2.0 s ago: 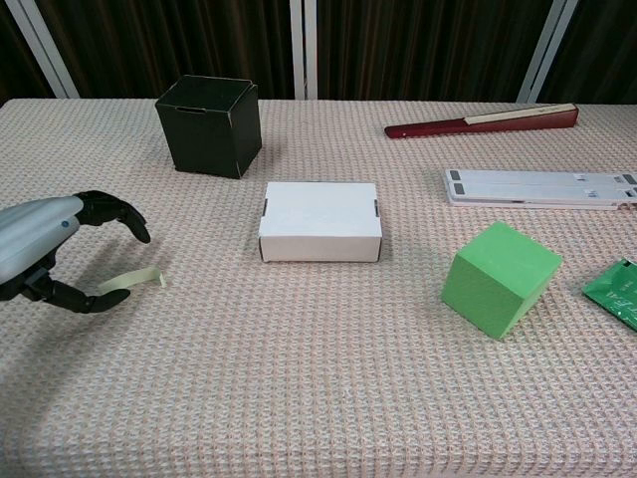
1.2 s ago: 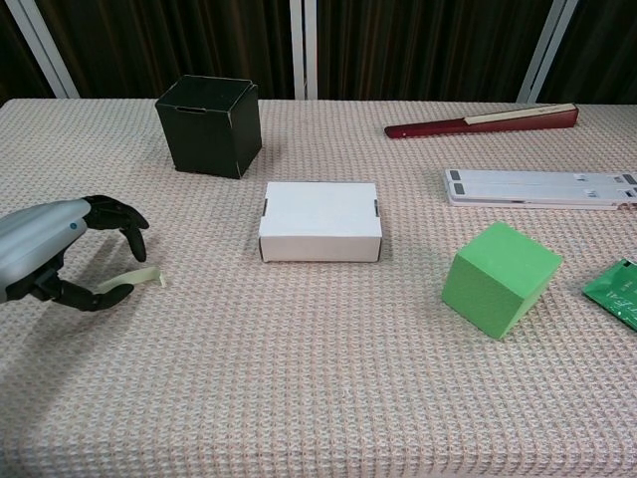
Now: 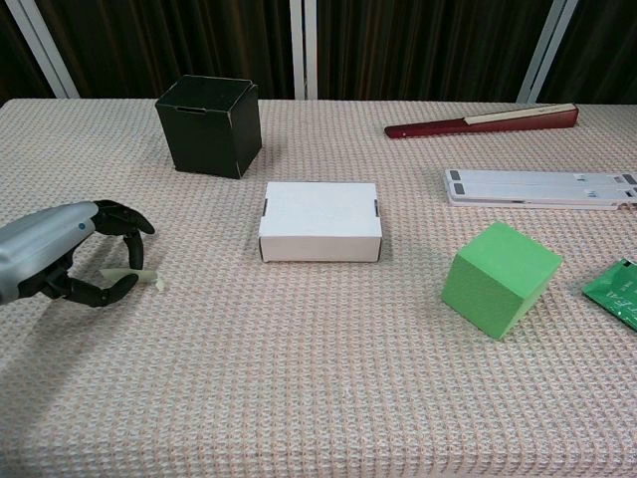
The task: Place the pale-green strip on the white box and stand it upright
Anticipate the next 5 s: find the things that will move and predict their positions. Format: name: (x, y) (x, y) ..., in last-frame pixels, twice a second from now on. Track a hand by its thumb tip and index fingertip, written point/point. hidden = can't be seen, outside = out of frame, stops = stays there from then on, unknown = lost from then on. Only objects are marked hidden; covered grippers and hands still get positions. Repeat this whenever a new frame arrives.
pale-green strip: (134, 276) (147, 258) (222, 201) (309, 197) (317, 201) (319, 202) (327, 203) stops
left robot hand: (136, 277)/(136, 270) (150, 258)/(150, 250) (226, 204)/(227, 196) (314, 200)/(314, 192) (322, 204)/(322, 196) (320, 202)/(323, 193) (315, 200)/(330, 182) (291, 180)/(311, 155) (26, 214)/(45, 156) outside outside
right robot hand: outside outside outside outside outside outside outside outside outside (593, 190)/(451, 119) (494, 213)/(377, 165)

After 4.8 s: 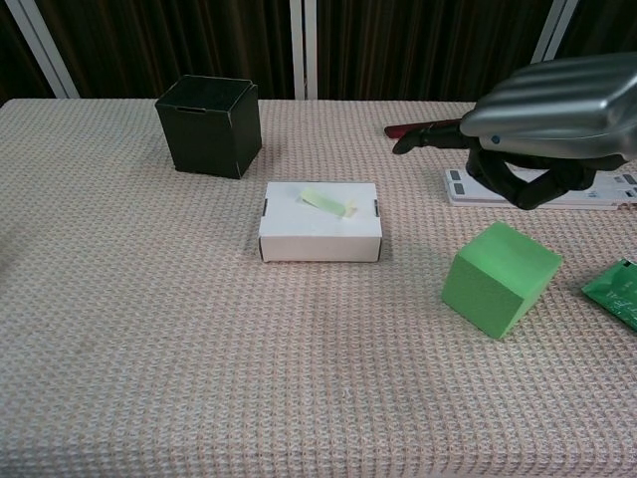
right robot hand: (523, 203)/(395, 151) (450, 228)/(349, 185) (427, 230)/(337, 191) (419, 228)/(337, 191) (422, 231)/(348, 204) (424, 234)/(358, 216) (424, 232)/(359, 215) (426, 225)/(361, 209) (428, 228)/(366, 213) (426, 233)/(364, 218) (424, 232)/(361, 217)

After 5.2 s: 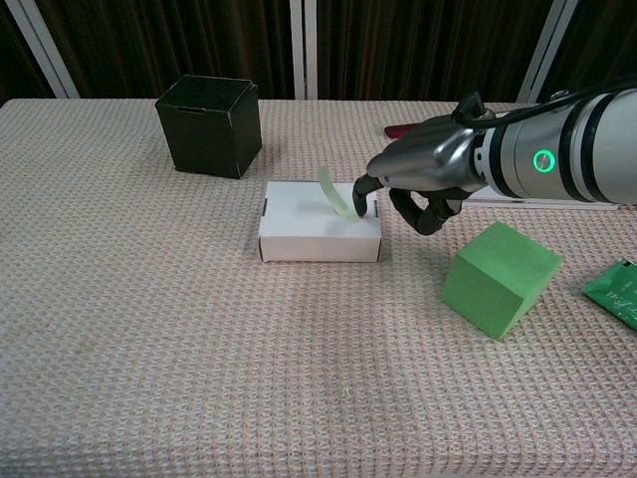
right robot hand: (424, 230)/(361, 215) (425, 221)/(363, 206) (422, 227)/(359, 212) (419, 230)/(354, 213) (415, 229)/(349, 211) (413, 235)/(344, 214) (415, 230)/(346, 208) (415, 234)/(345, 212) (424, 239)/(351, 215) (428, 241)/(352, 217) (427, 243)/(352, 218)

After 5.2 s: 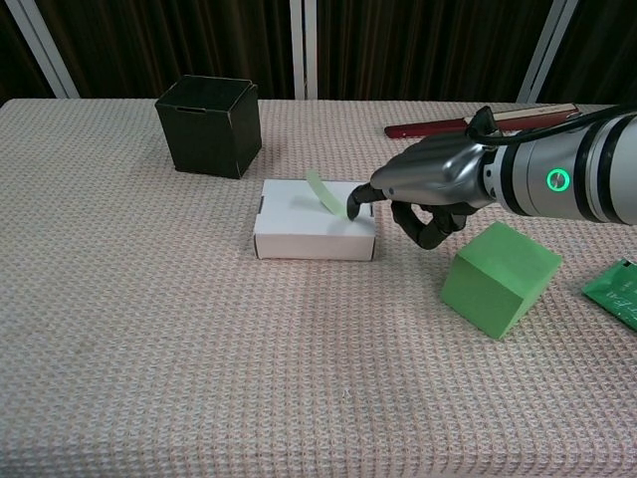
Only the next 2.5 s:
right robot hand: (426, 244)/(351, 219) (427, 240)/(353, 215) (426, 241)/(353, 218) (426, 235)/(355, 212) (425, 235)/(355, 212) (439, 182)/(355, 141)

